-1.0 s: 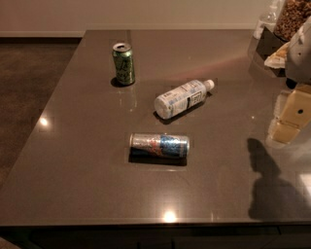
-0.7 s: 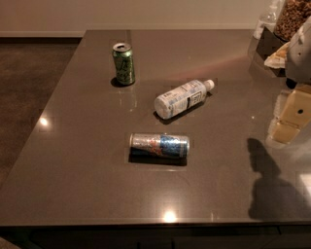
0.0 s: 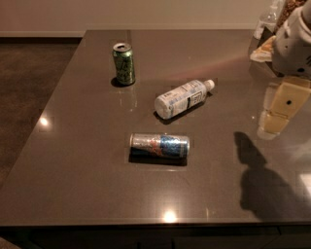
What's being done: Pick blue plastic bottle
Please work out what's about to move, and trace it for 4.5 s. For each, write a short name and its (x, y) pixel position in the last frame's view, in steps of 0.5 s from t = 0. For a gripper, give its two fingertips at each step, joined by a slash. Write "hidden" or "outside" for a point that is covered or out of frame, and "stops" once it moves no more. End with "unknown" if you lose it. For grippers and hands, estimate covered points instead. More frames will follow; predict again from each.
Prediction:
plastic bottle with blue and white label: (183, 99) (183, 99) (183, 99) (183, 99) (183, 99) (183, 99) (183, 99) (183, 97) (183, 89) (182, 81)
robot gripper: (251, 58)/(265, 136) (221, 54)/(241, 124) (193, 56)/(222, 117) (179, 60)/(212, 114) (171, 65)/(207, 115) (163, 71)/(202, 117) (163, 81)/(191, 115) (166, 87)/(183, 108) (166, 78)/(182, 99) (166, 68)/(181, 91)

